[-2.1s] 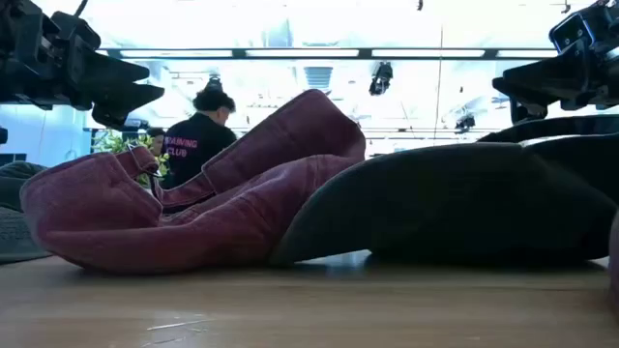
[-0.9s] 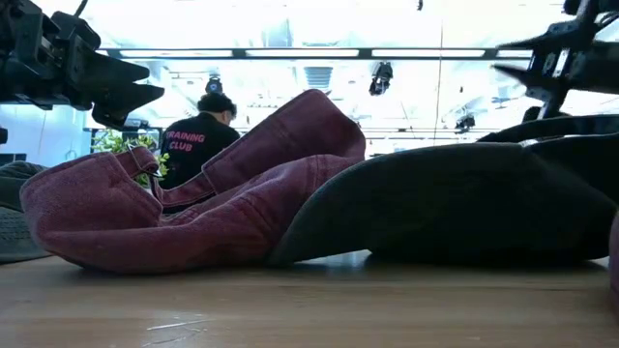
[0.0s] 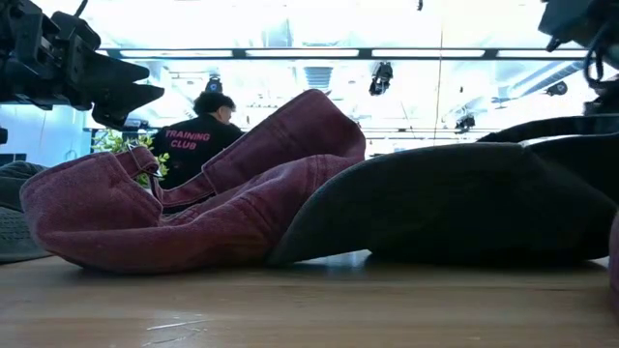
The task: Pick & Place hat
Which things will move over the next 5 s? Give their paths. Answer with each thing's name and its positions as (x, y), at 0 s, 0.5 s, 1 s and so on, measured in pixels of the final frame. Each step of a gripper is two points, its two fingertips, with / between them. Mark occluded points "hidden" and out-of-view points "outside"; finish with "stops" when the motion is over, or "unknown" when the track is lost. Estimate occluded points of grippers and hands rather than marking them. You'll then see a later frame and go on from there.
maroon baseball cap: (617, 261) (615, 261) (614, 266) (613, 266) hidden hidden (328, 15) (299, 19) (310, 48) (311, 65) (305, 72)
robot's left gripper: (163, 105)/(150, 90) (163, 105)/(150, 90) (163, 105)/(150, 90) (163, 105)/(150, 90) (163, 105)/(150, 90) (163, 105)/(150, 90) (163, 105)/(150, 90) (159, 36)/(146, 1) (155, 27)/outside (165, 38)/(153, 3) (231, 41)/(230, 7)
robot's right gripper: outside outside outside outside outside outside outside outside (398, 2)/(398, 2) (398, 13)/(398, 13) (402, 28)/(402, 28)

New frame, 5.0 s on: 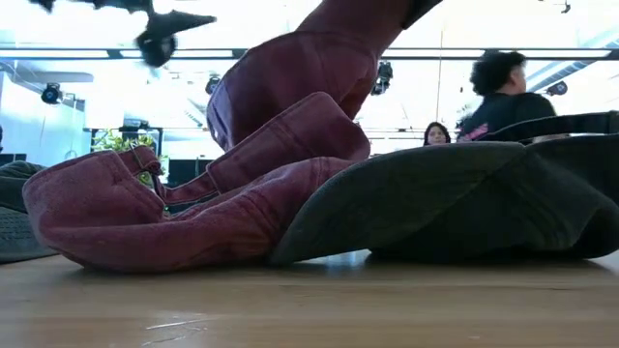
maroon baseball cap: (305, 72) (305, 62) (305, 51) (308, 48) (312, 47) (314, 42) (311, 35) (303, 28) (293, 26) (284, 23) (282, 16)
robot's left gripper: (231, 41)/(230, 7) (317, 98)/(318, 78) (329, 79)/(333, 59) (213, 77)/(218, 69) (256, 107)/(265, 84) (331, 99)/(341, 74) (351, 91)/(359, 67) (332, 70)/(339, 46) (312, 56)/(319, 26) outside outside
robot's right gripper: (402, 28)/(402, 28) (388, 5)/(388, 5) (404, 2)/(404, 1) outside (410, 1)/(410, 1) outside outside outside outside outside outside

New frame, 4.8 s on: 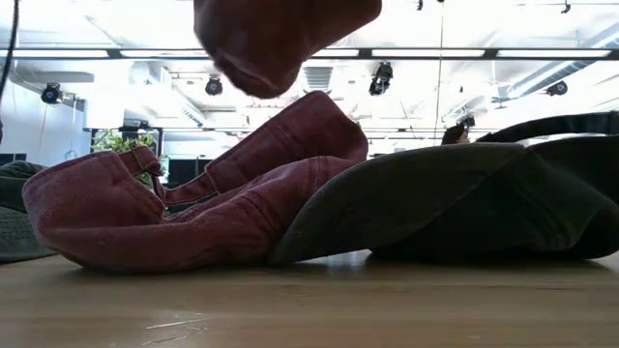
maroon baseball cap: (279, 21) (288, 8) (276, 4) (269, 2) (277, 1) (287, 1) (294, 3) (293, 11) (260, 29) (256, 23) (277, 36)
robot's left gripper: outside (191, 24)/(199, 13) (209, 8)/(217, 5) outside outside outside outside outside outside outside outside
robot's right gripper: outside outside outside outside outside outside outside outside outside (399, 1)/outside (418, 17)/(421, 13)

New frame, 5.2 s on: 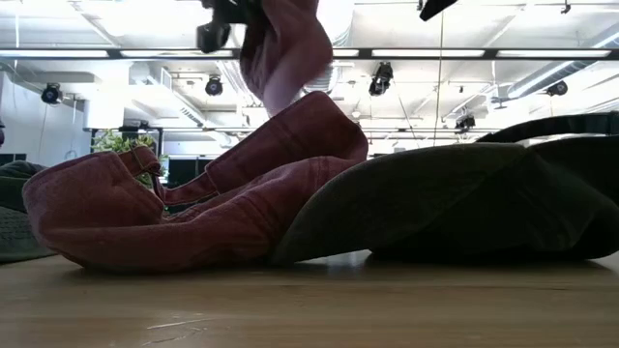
maroon baseball cap: (286, 50) (286, 85) hidden (276, 150) hidden hidden hidden hidden hidden hidden hidden
robot's left gripper: (275, 26)/(277, 23) (281, 65)/(281, 63) (287, 102)/(288, 101) (272, 131)/(273, 130) (282, 160)/(283, 160) (294, 160)/(296, 159) (298, 145)/(305, 143) (284, 108)/(289, 106) (291, 124)/(295, 124) (296, 142)/(299, 142) (294, 148)/(296, 150)
robot's right gripper: (424, 20)/(427, 17) (437, 30)/(439, 27) (457, 40)/(459, 36) (466, 43)/(470, 40) (470, 48)/(474, 45) (470, 50)/(474, 47) (418, 65)/(425, 64) (384, 87)/(389, 88) (369, 94)/(373, 95) stops

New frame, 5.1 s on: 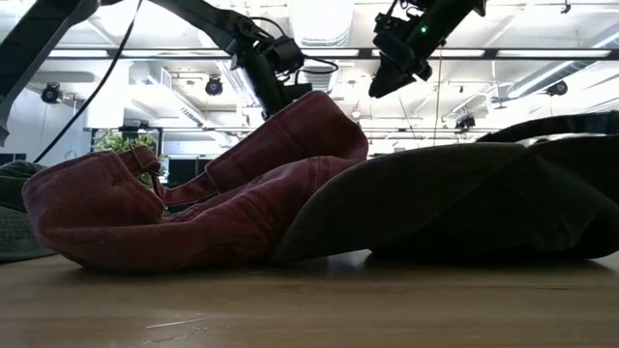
robot's left gripper: (296, 147)/(298, 148) (295, 159)/(296, 160) (284, 153)/(284, 154) (285, 148)/(285, 148) (282, 149)/(283, 149) (278, 138)/(279, 139) (278, 161)/(279, 162) (285, 155)/(287, 156) (268, 162)/(270, 162) (287, 179)/(289, 179) (281, 127)/(283, 126)
robot's right gripper: (370, 96)/(375, 98) (372, 103)/(377, 105) (352, 129)/(356, 132) (324, 168)/(324, 168) (312, 190)/(312, 191) (316, 194)/(316, 194) (316, 169)/(316, 169) (315, 163)/(316, 163) (299, 160)/(299, 160) (305, 179)/(305, 179) (304, 149)/(304, 149)

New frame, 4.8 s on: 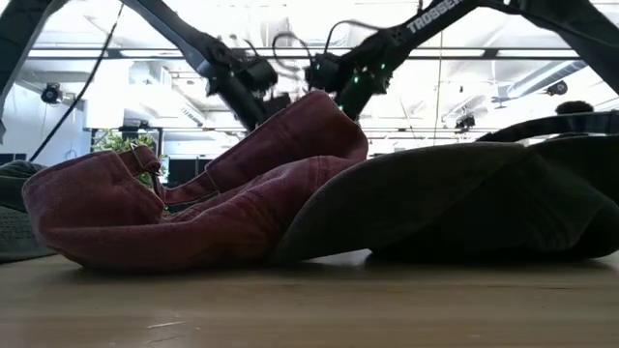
maroon baseball cap: (205, 191) (205, 191) (205, 191) (205, 191) (205, 191) (205, 191) (205, 191) (205, 192) (207, 192) (205, 194) (213, 153)
robot's left gripper: (288, 156)/(290, 155) (269, 126)/(269, 121) (242, 177)/(242, 172) (246, 169)/(246, 165) (253, 150)/(253, 146) (218, 118)/(214, 111) (165, 124)/(159, 117) (147, 61)/(145, 49) (158, 41)/(157, 30) (164, 47)/(164, 36) (164, 49)/(164, 38)
robot's right gripper: (303, 169)/(303, 169) (301, 151)/(301, 151) (296, 186)/(296, 186) (292, 196)/(292, 196) (291, 162)/(291, 162) (339, 144)/(339, 144) (348, 137)/(337, 134) (340, 140)/(315, 128) (329, 167)/(303, 150) (307, 193)/(282, 175) (285, 149)/(285, 149)

